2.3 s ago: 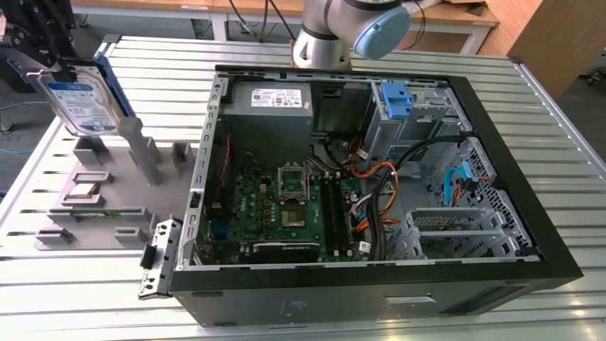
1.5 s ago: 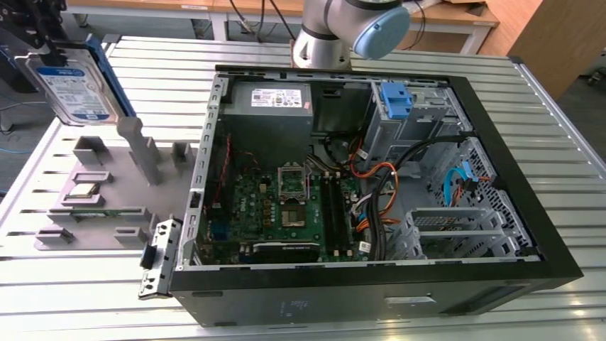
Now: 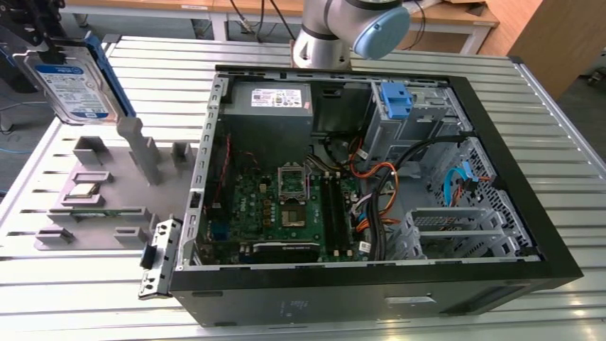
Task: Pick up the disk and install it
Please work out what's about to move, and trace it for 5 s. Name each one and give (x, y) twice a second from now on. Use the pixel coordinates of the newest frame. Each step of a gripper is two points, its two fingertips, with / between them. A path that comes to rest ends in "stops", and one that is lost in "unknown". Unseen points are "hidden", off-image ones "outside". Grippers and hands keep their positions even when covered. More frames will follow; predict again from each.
hard disk in blue caddy: (76, 82) (74, 80) (72, 77) (67, 69) (59, 58) (51, 45) (43, 30) (36, 19) (32, 12) (36, 10) (46, 10)
gripper: (64, 58)/(57, 71) (64, 58)/(56, 70) (61, 53)/(53, 65) (55, 43)/(47, 56) (47, 29)/(38, 42) (38, 15)/(29, 27) outside/(19, 11) outside outside outside outside

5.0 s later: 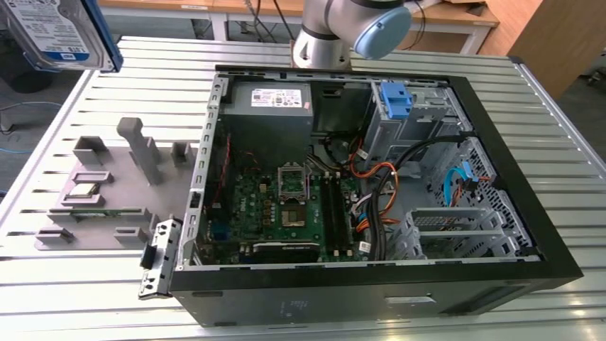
hard disk in blue caddy: (46, 10) (61, 11) (74, 12) (87, 12) (99, 12) (107, 13) stops

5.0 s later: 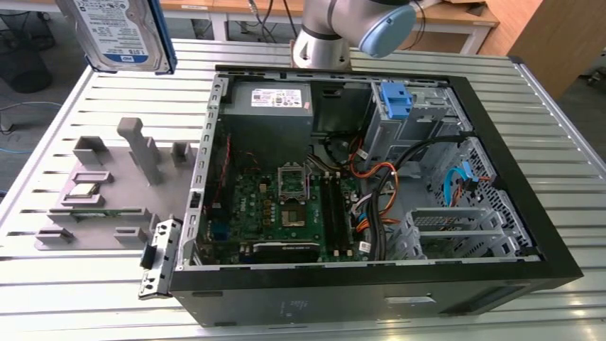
hard disk in blue caddy: (111, 13) (113, 13) (118, 14) (124, 14) (127, 14) (130, 14) (133, 14) (139, 15) (152, 15) (166, 16) (178, 16)

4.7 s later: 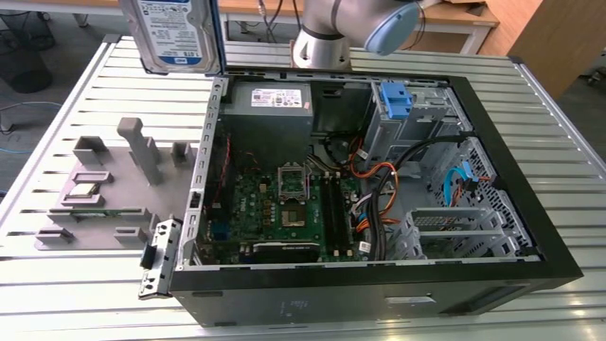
hard disk in blue caddy: (171, 16) (183, 17) (194, 17) (205, 18) (217, 18) (227, 18) (236, 19) (246, 19) (257, 20) (265, 21) (274, 21)

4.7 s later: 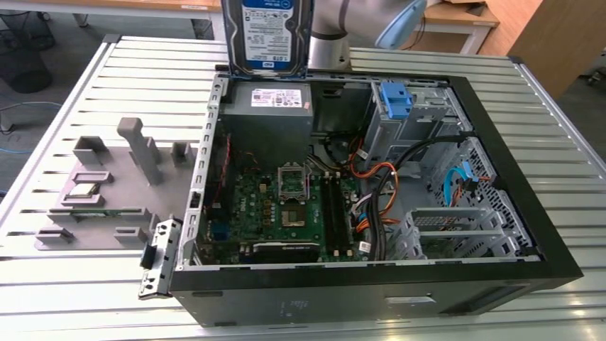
hard disk in blue caddy: (269, 21) (277, 21) (285, 21) (293, 22) (301, 23) (303, 23) (304, 23) (304, 25) stops
gripper: outside outside outside outside outside outside stops

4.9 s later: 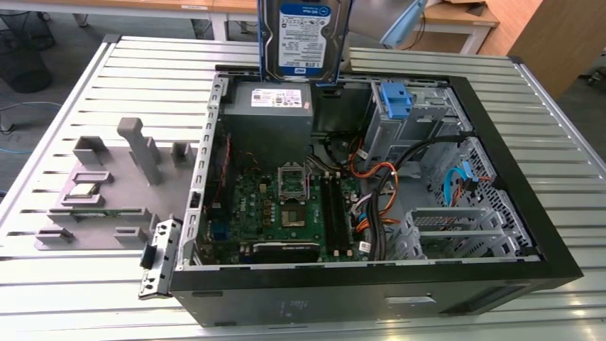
hard disk in blue caddy: (305, 28) (305, 30) (305, 31) (306, 32) (306, 33) (307, 33) (307, 34) (308, 34) (312, 34) (318, 35) (324, 35)
gripper: outside/(305, 2) outside/(305, 2) outside/(306, 3) outside/(306, 5) outside/(306, 7) outside/(306, 7) outside/(306, 7) outside/(308, 7) outside/(313, 7) outside/(320, 7) outside/(327, 8)

